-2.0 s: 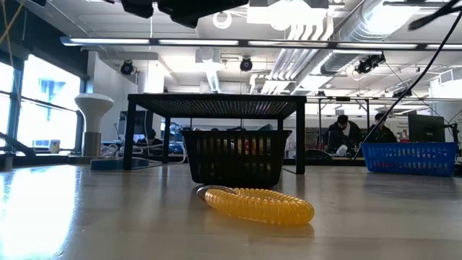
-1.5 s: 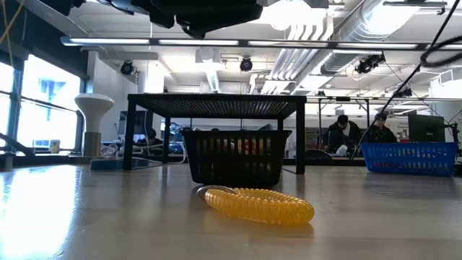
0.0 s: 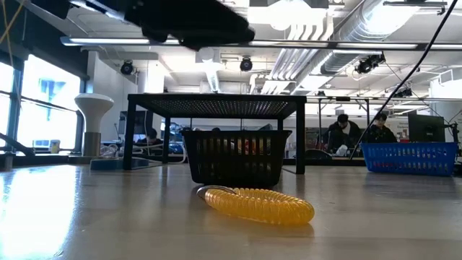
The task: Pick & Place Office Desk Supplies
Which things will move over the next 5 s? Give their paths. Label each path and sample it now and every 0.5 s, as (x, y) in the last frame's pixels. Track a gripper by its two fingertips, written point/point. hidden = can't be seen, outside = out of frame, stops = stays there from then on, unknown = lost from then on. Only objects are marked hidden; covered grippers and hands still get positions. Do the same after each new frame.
robot's left gripper: (258, 24)/(253, 14) (236, 48)/(230, 33) (124, 69)/(109, 53) outside outside outside outside outside outside outside outside
robot's right gripper: outside outside outside outside/(342, 6) outside/(333, 8) outside outside outside outside outside outside

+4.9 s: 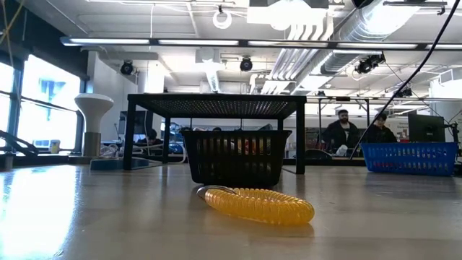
yellow snack packet: hidden hidden hidden hidden (83, 126) (207, 92) (232, 104) (236, 109) (235, 112) (235, 131) (237, 147)
robot's left gripper: outside outside outside outside (85, 113)/(92, 106) (223, 87)/(231, 79) (239, 107)/(250, 99) (239, 108)/(250, 98) (239, 108)/(249, 99) (237, 110)/(251, 96) (229, 36)/outside

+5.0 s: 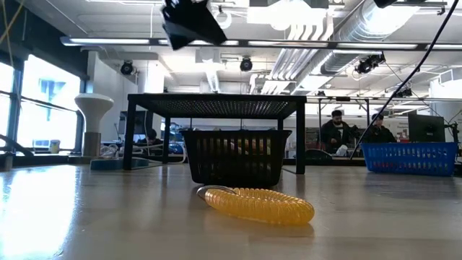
orange coil keychain: (256, 205) (256, 205) (256, 205) (249, 207) (243, 209) (227, 203) hidden hidden hidden hidden hidden
robot's left gripper: (229, 36)/outside outside (227, 82)/(179, 74) (264, 140)/(238, 152) (239, 224)/(208, 257) (219, 241)/(218, 243) outside outside outside outside outside

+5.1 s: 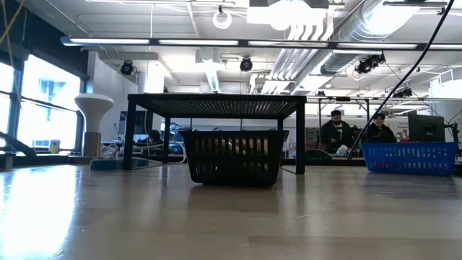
orange coil keychain: hidden hidden (406, 36) (398, 75) (389, 113) (386, 132) (393, 159) stops
robot's left gripper: outside outside outside outside outside outside outside (98, 38)/(77, 21) (62, 102)/(44, 104) (87, 118)/(78, 120) (105, 135)/(99, 137)
robot's right gripper: outside outside (390, 18)/(386, 22) (369, 61)/(369, 62) (398, 110)/(399, 110) (388, 137)/(390, 136) (370, 122)/(377, 116) (341, 92)/(347, 89) (324, 37)/(324, 41) (317, 24)/(316, 32) (316, 23)/(313, 33)

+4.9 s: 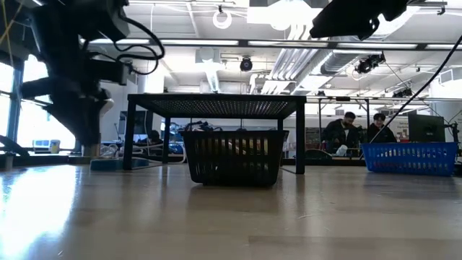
teal fabric band: (119, 164) (118, 163) (117, 163) (115, 162) (113, 161) (111, 160) (109, 110) (158, 42) (183, 3) (177, 7) (181, 13)
robot's left gripper: (100, 135)/(92, 137) (110, 136)/(105, 138) (106, 149)/(101, 151) (96, 158)/(90, 161) (96, 159)/(91, 162) (95, 159)/(95, 160) (130, 66)/(130, 66) outside outside outside outside
robot's right gripper: (315, 24)/(312, 34) (315, 26)/(312, 36) (313, 29)/(310, 38) (312, 26)/(309, 36) (310, 22)/(308, 33) (310, 22)/(308, 33) (316, 3)/(309, 18) outside outside outside outside

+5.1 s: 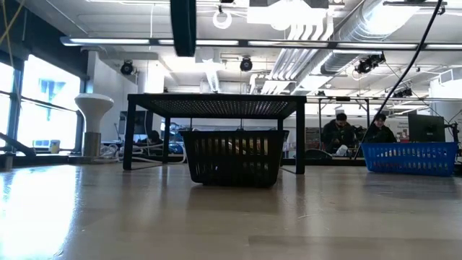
teal fabric band: (183, 14) (188, 14) (194, 26) (355, 15) hidden hidden hidden hidden hidden hidden hidden
robot's left gripper: outside outside outside outside outside outside outside (246, 0)/outside (244, 7)/outside (240, 15)/(237, 2) (239, 16)/(237, 3)

